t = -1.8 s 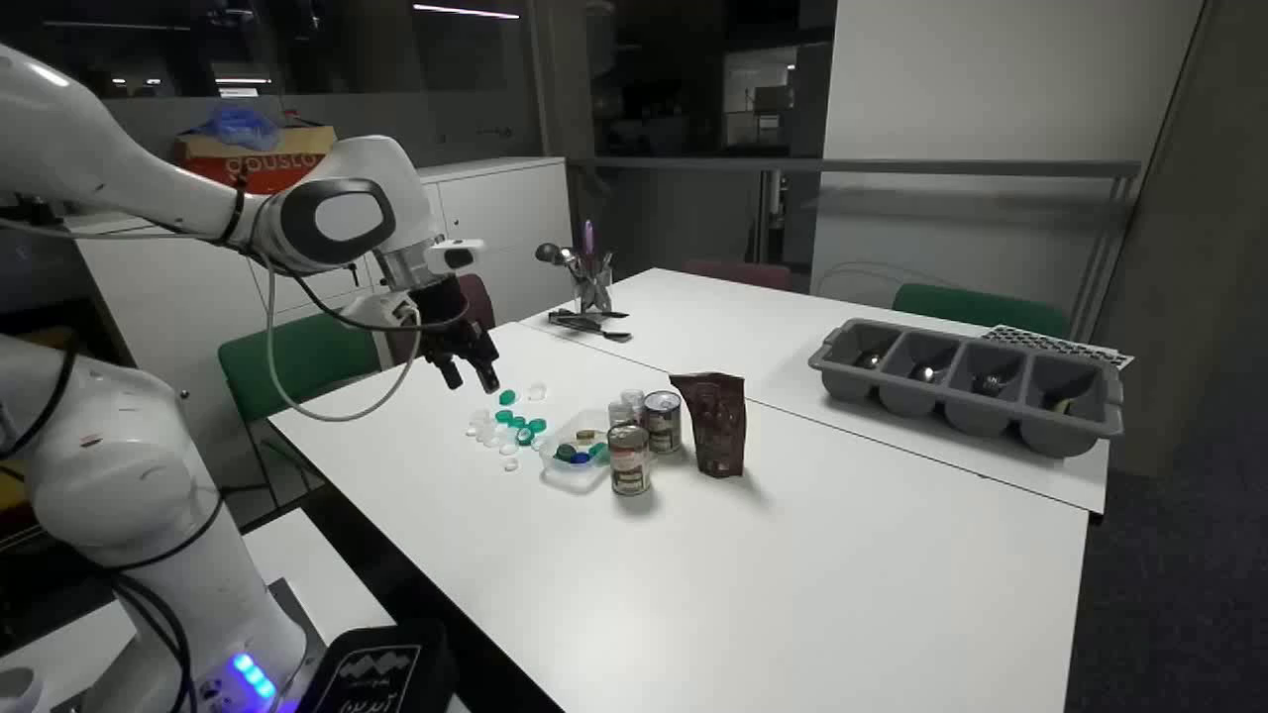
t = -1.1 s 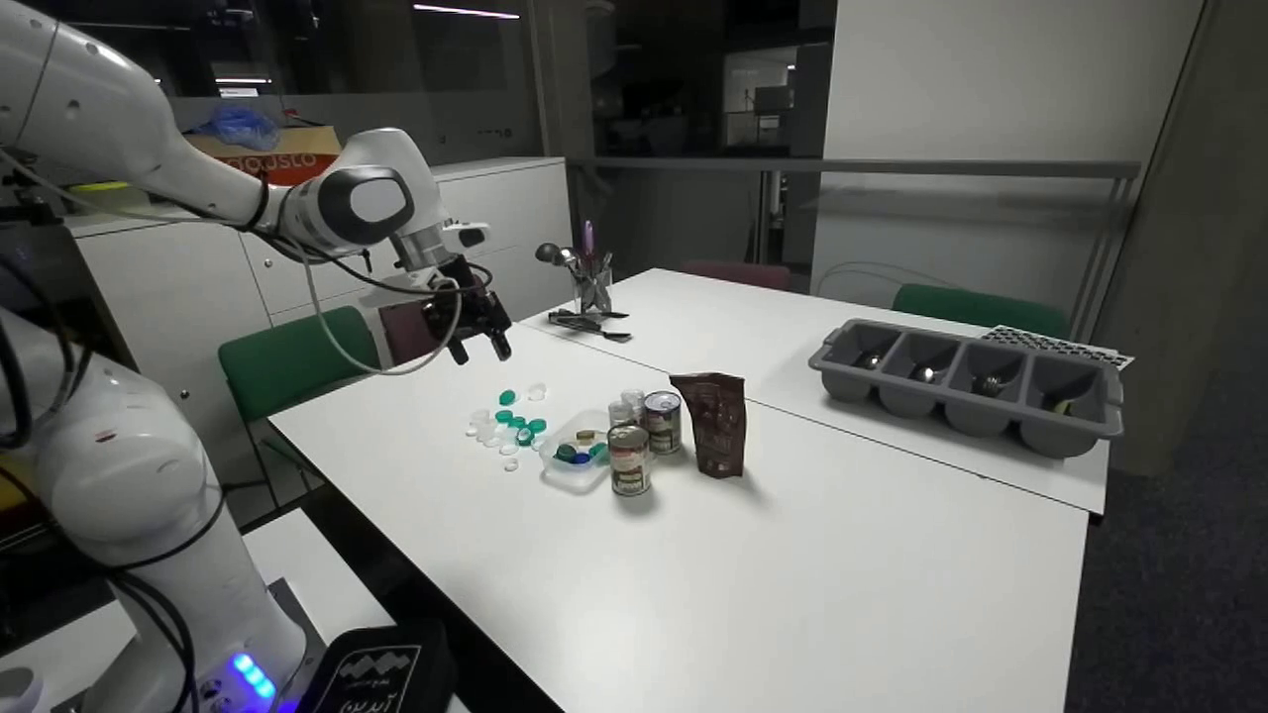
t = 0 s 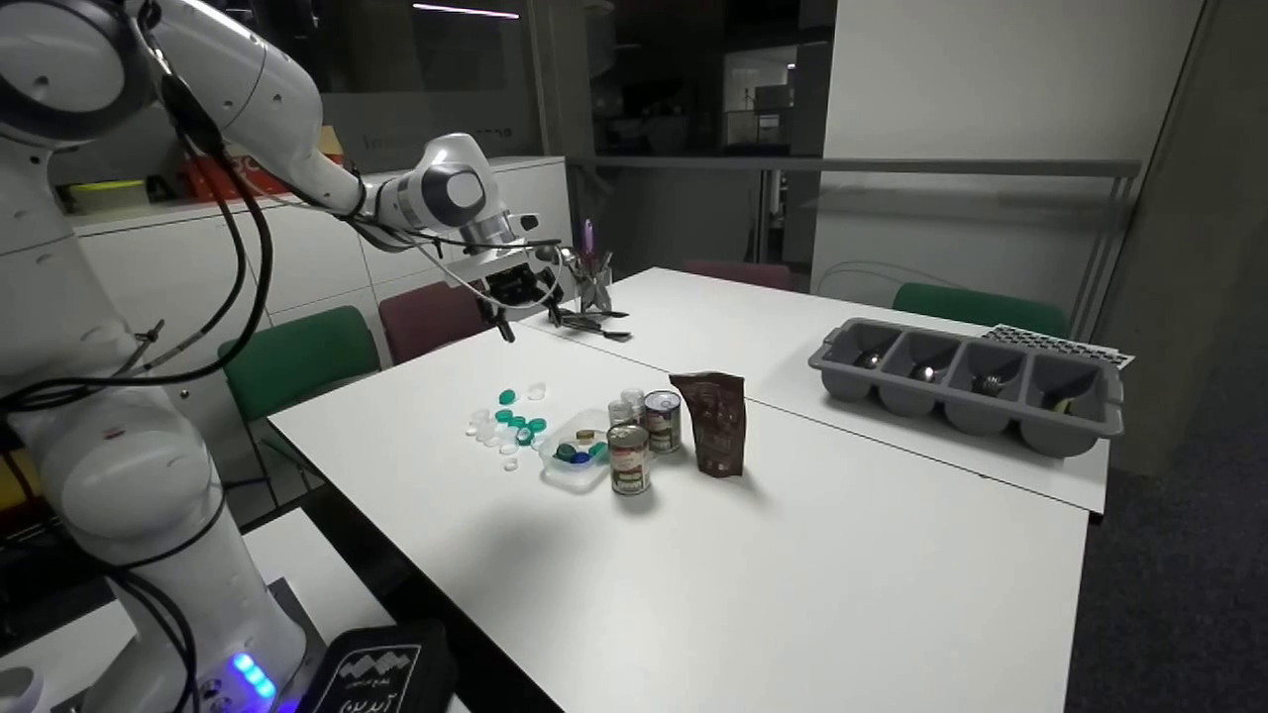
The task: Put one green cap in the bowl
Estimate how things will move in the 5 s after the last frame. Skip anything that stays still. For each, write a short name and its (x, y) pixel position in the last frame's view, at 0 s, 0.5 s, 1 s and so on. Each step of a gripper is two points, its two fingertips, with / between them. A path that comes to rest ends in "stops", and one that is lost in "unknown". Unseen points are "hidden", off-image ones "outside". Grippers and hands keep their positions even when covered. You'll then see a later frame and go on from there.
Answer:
gripper: (559, 326)/(516, 341) (560, 328)/(516, 343) (585, 340)/(543, 355) (582, 354)/(544, 364) (586, 369)/(549, 376) (588, 373)/(551, 382) (588, 382)/(552, 392) (580, 397)/(547, 409) (571, 402)/(538, 414) (562, 408)/(529, 420) (554, 404)/(518, 416)

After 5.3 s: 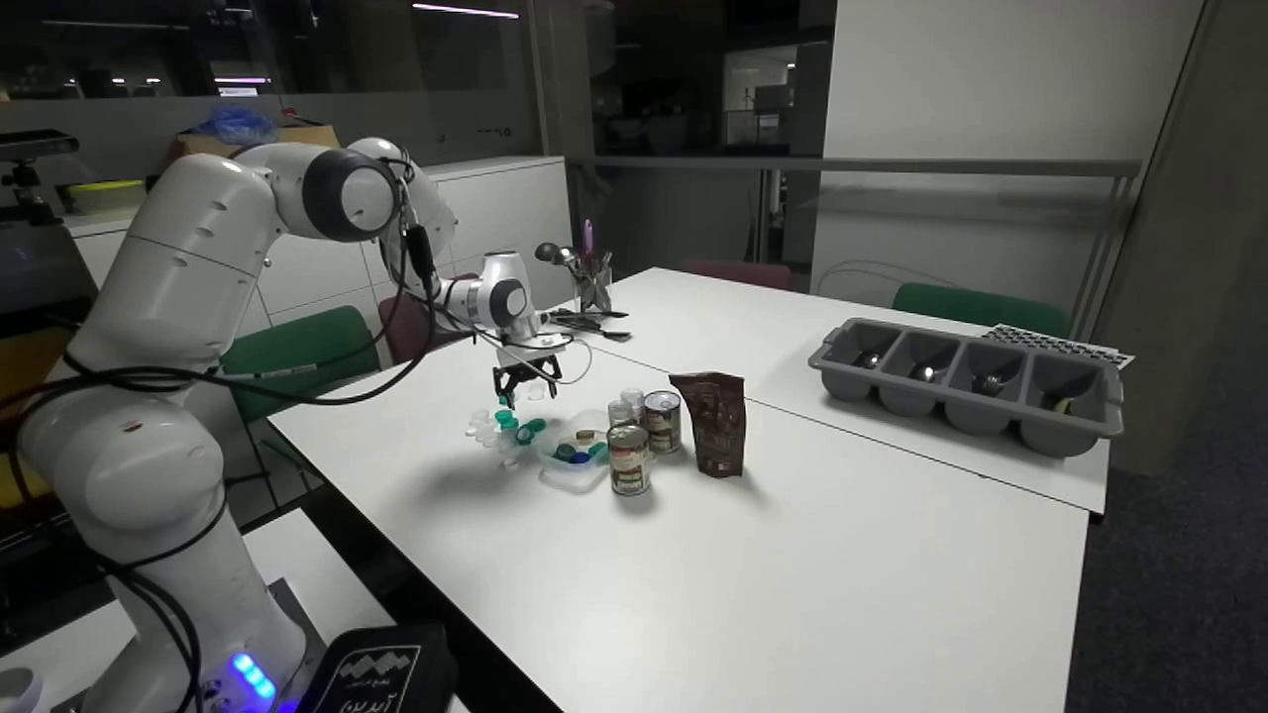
gripper: (552, 397)/(516, 408) (561, 398)/(524, 409) (569, 407)/(532, 417) (568, 411)/(535, 420) (567, 415)/(554, 419) (573, 412)/(547, 419) (559, 404)/(524, 414) (555, 405)/(518, 415) (558, 415)/(521, 423) (558, 419)/(529, 426) (550, 425)/(542, 427)

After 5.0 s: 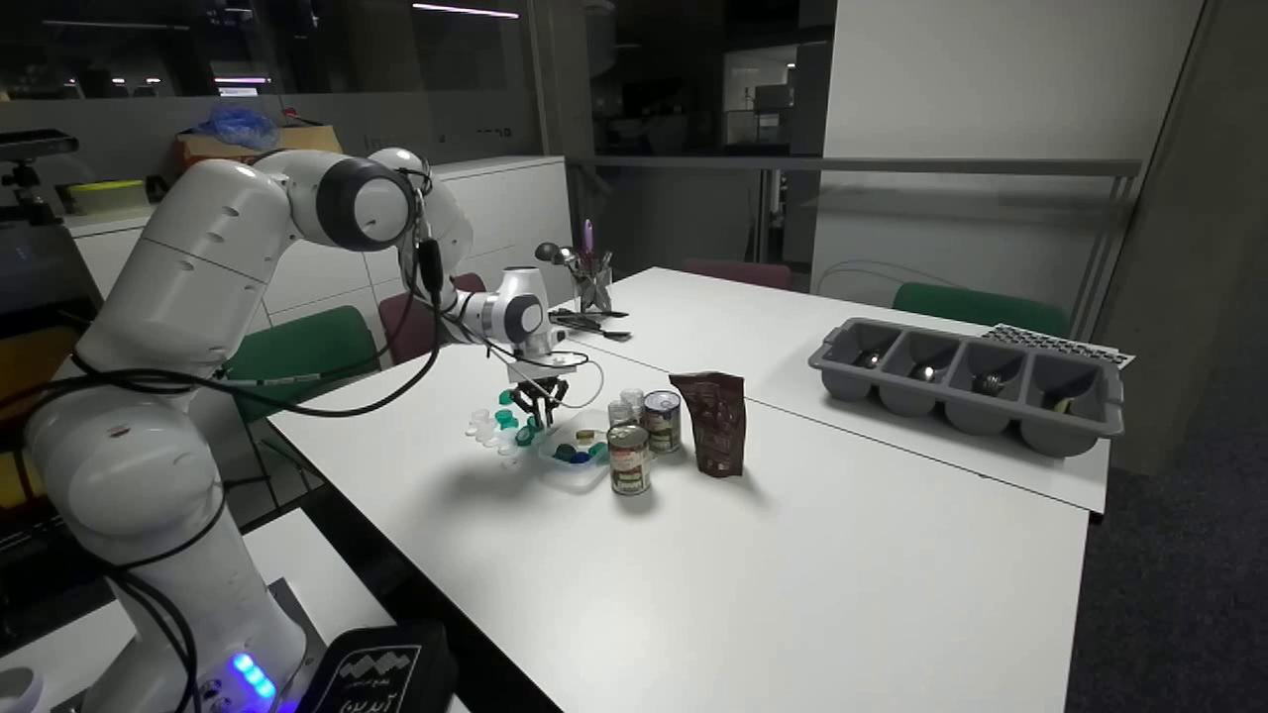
green bottle cap: (535, 424) (537, 422) (535, 416) (529, 416) hidden hidden hidden hidden (555, 459) stops
gripper: (550, 425)/(542, 427) (547, 422)/(546, 422) (545, 413)/(544, 413) (539, 412)/(539, 412) (537, 408)/(537, 408) (535, 397)/(534, 397) (542, 398)/(542, 398) (552, 419)/(552, 418) (564, 435)/(558, 427) (557, 437)/(535, 416) (461, 418)/(428, 399)

